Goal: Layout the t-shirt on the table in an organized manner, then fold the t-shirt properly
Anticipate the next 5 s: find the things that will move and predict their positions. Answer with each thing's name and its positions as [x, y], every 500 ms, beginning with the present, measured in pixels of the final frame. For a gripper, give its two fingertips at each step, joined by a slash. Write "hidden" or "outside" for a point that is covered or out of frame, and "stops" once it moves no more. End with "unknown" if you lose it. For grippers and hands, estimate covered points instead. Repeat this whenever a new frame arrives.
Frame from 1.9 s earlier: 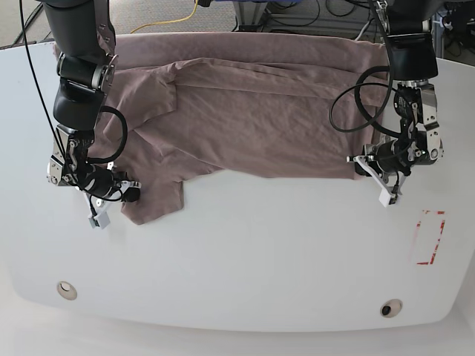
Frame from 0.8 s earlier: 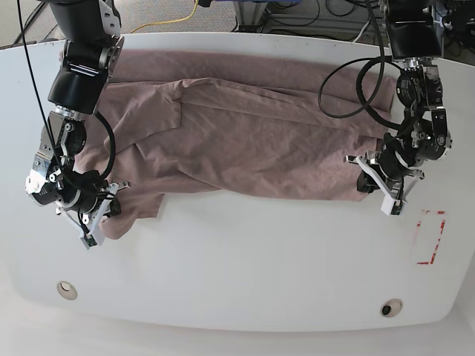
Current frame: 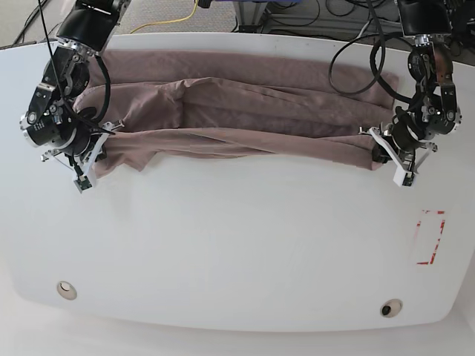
mauve t-shirt: [232, 107] [232, 104] [232, 99] [232, 94] [232, 92] [232, 91] [232, 91] [235, 93] [235, 93] [235, 96] [235, 106]
robot's left gripper: [377, 167]/[376, 167] [376, 157]/[376, 157] [377, 143]/[377, 143] [383, 143]/[382, 142] [385, 140]/[384, 139] [396, 137]/[382, 134] [417, 151]/[397, 144] [393, 174]/[373, 165] [361, 158]/[340, 149] [366, 132]/[347, 125] [367, 139]/[348, 132]
robot's right gripper: [103, 157]/[102, 158] [113, 127]/[112, 127] [118, 111]/[117, 111] [104, 106]/[103, 106] [105, 100]/[104, 100] [121, 90]/[90, 100] [90, 96]/[55, 104] [111, 125]/[78, 133] [137, 111]/[128, 112] [137, 102]/[130, 103] [135, 117]/[127, 119]

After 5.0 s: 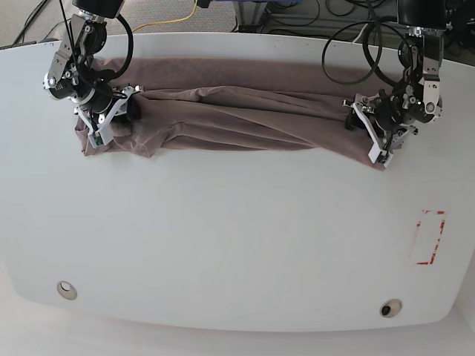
mauve t-shirt: [235, 108] [231, 133] [230, 136] [230, 136] [230, 136] [230, 136] [230, 135] stops
robot's left gripper: [366, 140]/[347, 134] [358, 163]/[339, 157] [372, 186]/[352, 180] [383, 203]/[364, 200] [387, 197]/[368, 195] [367, 194]/[356, 192] [372, 200]/[371, 200] [375, 189]/[374, 189] [374, 160]/[372, 160] [387, 158]/[376, 155] [411, 160]/[389, 153]
robot's right gripper: [135, 120]/[127, 121] [126, 142]/[119, 143] stops

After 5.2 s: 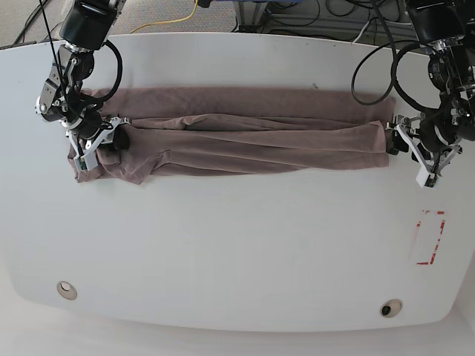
mauve t-shirt: [229, 132] [229, 132] [229, 132] [229, 132] [221, 132] [203, 134] [191, 134] [189, 135] [187, 135] stops
robot's left gripper: [413, 163]/[391, 157] [405, 140]/[387, 138] [385, 142]/[368, 140] [368, 139]/[365, 138] [355, 146]/[352, 145] [295, 146]/[293, 146] [255, 146]/[252, 145] [242, 143]/[239, 142] [231, 151]/[228, 149] [219, 147]/[208, 141] [197, 169]/[187, 162]

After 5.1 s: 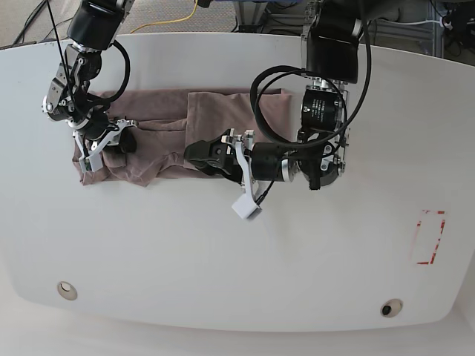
robot's left gripper: [200, 175]/[190, 168] [242, 182]/[231, 175] [243, 145]/[241, 143] [264, 137]/[262, 135] [264, 138]/[262, 136] [264, 137]/[261, 135] [265, 137]/[262, 135] [264, 136]/[262, 134] [264, 136]/[262, 134] [249, 136]/[247, 134] [236, 133]/[234, 131]
robot's right gripper: [133, 146]/[126, 146] [133, 147]/[126, 147] [133, 146]/[126, 147] [132, 146]/[126, 147] [130, 143]/[119, 145] [91, 154]/[59, 151] [80, 137]/[62, 125] [104, 143]/[87, 133] [113, 143]/[104, 138] [92, 163]/[88, 162] [134, 163]/[129, 165]

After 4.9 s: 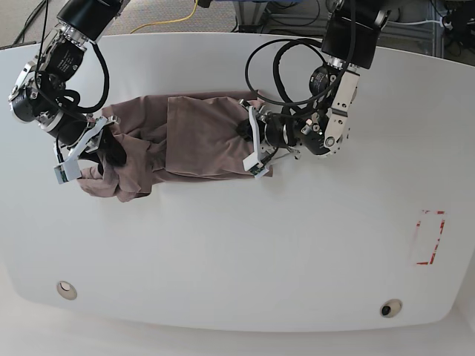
mauve t-shirt: [180, 142] [187, 140] [193, 137] [199, 135] [203, 132] [203, 131] stops
robot's left gripper: [240, 134]/[238, 133] [227, 129]/[225, 127] [225, 128]/[223, 126] [224, 128]/[222, 126] [224, 127]/[222, 126] [232, 135]/[230, 133] [244, 167]/[242, 165] [359, 240]/[356, 239] [381, 227]/[378, 226] [394, 220]/[391, 219] [402, 220]/[399, 219]
robot's right gripper: [123, 163]/[119, 165] [170, 160]/[165, 163] [187, 157]/[183, 160] [202, 148]/[197, 152] [225, 131]/[203, 149] [204, 131]/[179, 149] [183, 134]/[157, 151] [168, 138]/[146, 151] [172, 141]/[165, 147] [215, 118]/[209, 124] [249, 107]/[243, 115]

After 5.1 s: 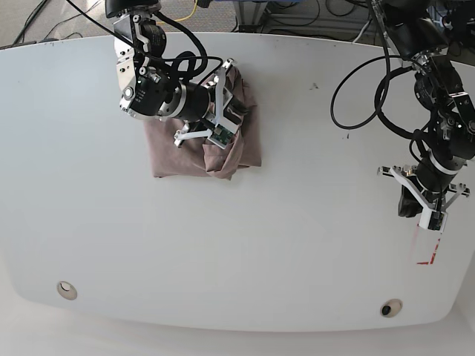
mauve t-shirt: [204, 128] [204, 128] [204, 128] [204, 128] [204, 128] [204, 128] [204, 128] [204, 128] [208, 127] [214, 125] [218, 123]
robot's left gripper: [405, 220]/[402, 220] [404, 214]/[400, 213] [401, 207]/[397, 206] [399, 201]/[396, 200] [393, 195]/[389, 194] [329, 176]/[326, 174] [238, 148]/[236, 145] [219, 134]/[217, 131] [223, 115]/[222, 112] [237, 145]/[236, 143] [220, 186]/[219, 183]
robot's right gripper: [245, 113]/[239, 120] [194, 166]/[187, 173] [189, 167]/[182, 172] [214, 159]/[207, 165] [243, 170]/[237, 176] [226, 179]/[219, 186] [161, 185]/[154, 191] [160, 174]/[153, 179] [165, 156]/[158, 161] [175, 117]/[168, 121] [182, 110]/[174, 115]

